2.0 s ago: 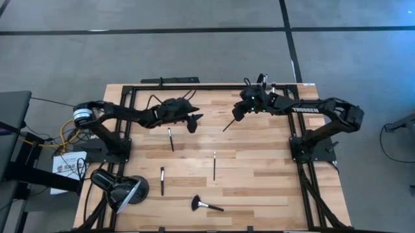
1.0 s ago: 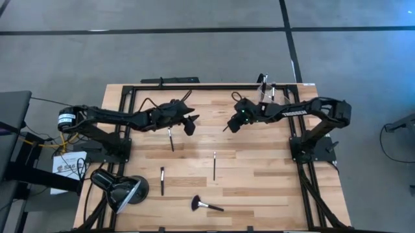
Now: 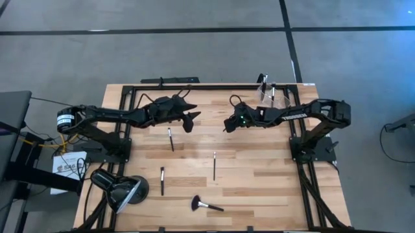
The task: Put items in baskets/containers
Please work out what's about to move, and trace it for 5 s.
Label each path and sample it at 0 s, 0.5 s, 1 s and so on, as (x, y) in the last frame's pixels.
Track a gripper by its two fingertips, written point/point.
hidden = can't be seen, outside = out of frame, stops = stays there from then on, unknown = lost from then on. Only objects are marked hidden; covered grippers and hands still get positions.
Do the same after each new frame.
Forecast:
robot's left gripper: (197, 106)/(200, 112) (191, 111)/(195, 116) (189, 110)/(193, 115) (188, 110)/(193, 115) (177, 117)/(183, 121) (174, 126)/(180, 128) (182, 122)/(186, 124) (182, 124)/(187, 126) (169, 129)/(176, 132) (164, 134)/(171, 136) (167, 134)/(173, 136)
robot's right gripper: (230, 120)/(231, 119) (228, 123)/(230, 122) (222, 117)/(223, 115) (220, 117)/(221, 116) (221, 122)/(222, 120) (225, 136)/(225, 134) (224, 137)/(225, 135) (224, 131)/(224, 129) (231, 136)/(231, 134) (231, 149)/(232, 147) (231, 151)/(232, 149)

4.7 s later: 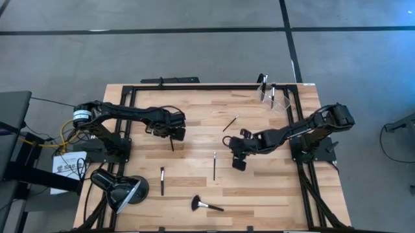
small makeup brush with silver ferrule: (171, 139) (170, 140) (168, 140) (167, 140) (172, 138) (189, 135) (201, 134) (199, 139) (204, 145) (209, 149) (209, 150)
robot's left gripper: (165, 135)/(172, 136) (165, 136)/(171, 137) (163, 137)/(167, 138) (165, 137)/(167, 137) (168, 136)/(168, 137) (193, 132)/(193, 133) (204, 132)/(204, 133) (199, 135)/(199, 135) (203, 146)/(203, 147) (210, 150)/(210, 150) (210, 150)/(210, 150)
robot's right gripper: (232, 152)/(232, 150) (231, 150)/(232, 147) (230, 150)/(231, 147) (230, 150)/(231, 147) (230, 150)/(231, 147) (226, 145)/(227, 143) (232, 144)/(232, 141) (234, 145)/(234, 142) (221, 150)/(221, 147) (214, 155)/(212, 148) (213, 152)/(211, 144)

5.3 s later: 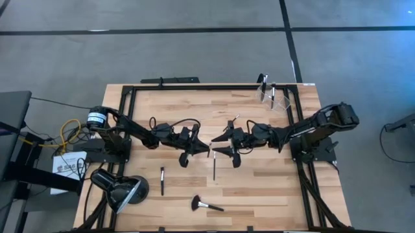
small makeup brush with silver ferrule: (209, 150) (210, 149) (211, 148) (212, 148) (212, 148) (211, 148) (210, 148) (211, 148) (213, 145) (229, 121) hidden
robot's left gripper: (210, 149)/(210, 150) (211, 148)/(210, 149) (212, 147)/(212, 148) (213, 148)/(213, 149) (212, 149)/(212, 150) (212, 148)/(211, 149) (212, 148)/(211, 149) (212, 145)/(212, 147) (210, 136)/(210, 141) (196, 122)/(197, 128) (195, 120)/(197, 125)
robot's right gripper: (212, 149)/(211, 141) (212, 147)/(211, 141) (211, 148)/(210, 140) (207, 149)/(206, 143) (209, 149)/(208, 142) (211, 150)/(210, 144) (210, 146)/(210, 145) (210, 145)/(210, 145) (211, 142)/(211, 141) (226, 121)/(226, 120) (255, 89)/(255, 89)

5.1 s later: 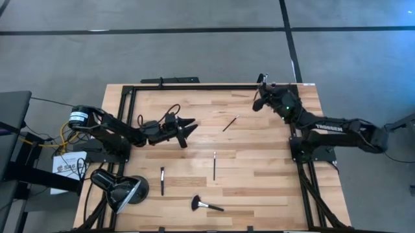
robot's left gripper: (196, 120)/(198, 125) (197, 120)/(200, 125) (197, 121)/(200, 126) (198, 121)/(200, 126) (198, 122)/(200, 127) (203, 124)/(206, 129) (200, 120)/(203, 126) (192, 118)/(195, 123) stops
robot's right gripper: (258, 86)/(258, 86) (270, 73)/(270, 73) (266, 78)/(267, 78) (263, 82)/(266, 82) (259, 83)/(265, 81) (244, 107)/(248, 105) (234, 117)/(239, 114) (231, 118)/(238, 116) (234, 118)/(240, 117) (234, 119)/(239, 117) (232, 120)/(237, 119)

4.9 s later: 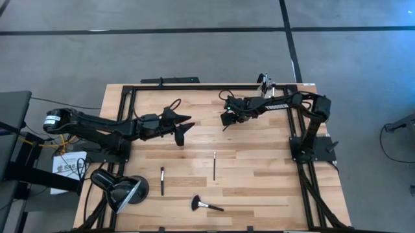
thin black makeup brush: (231, 123) (233, 124) (236, 124) (239, 126) (244, 129) (248, 116) (259, 99) (263, 85) (265, 76) (265, 78) (266, 83)
robot's right gripper: (232, 120)/(237, 119) (232, 120)/(237, 119) (233, 122)/(237, 121) (236, 124)/(236, 124) (239, 128)/(239, 127) (242, 111)/(242, 111) (255, 89)/(255, 89) (266, 75)/(266, 75) (263, 71)/(263, 71) (265, 73)/(265, 73) (264, 78)/(265, 78)

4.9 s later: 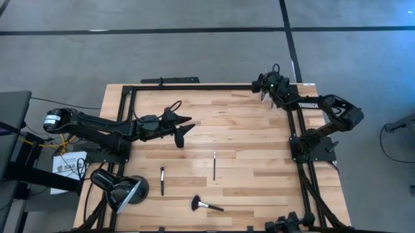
robot's left gripper: (192, 119)/(195, 125) (192, 120)/(195, 126) (192, 120)/(195, 126) (192, 120)/(195, 126) (192, 124)/(195, 129) (198, 131)/(202, 136) (170, 156)/(176, 160) (156, 171)/(163, 174) (159, 174)/(165, 177) (157, 176)/(164, 179) (159, 178)/(162, 180)
robot's right gripper: (265, 77)/(266, 77) (263, 83)/(265, 82) (258, 91)/(260, 90) (243, 121)/(245, 119) (239, 124)/(240, 121) (236, 128)/(238, 125) (236, 132)/(236, 129) (235, 140)/(236, 136) (237, 153)/(237, 149) stops

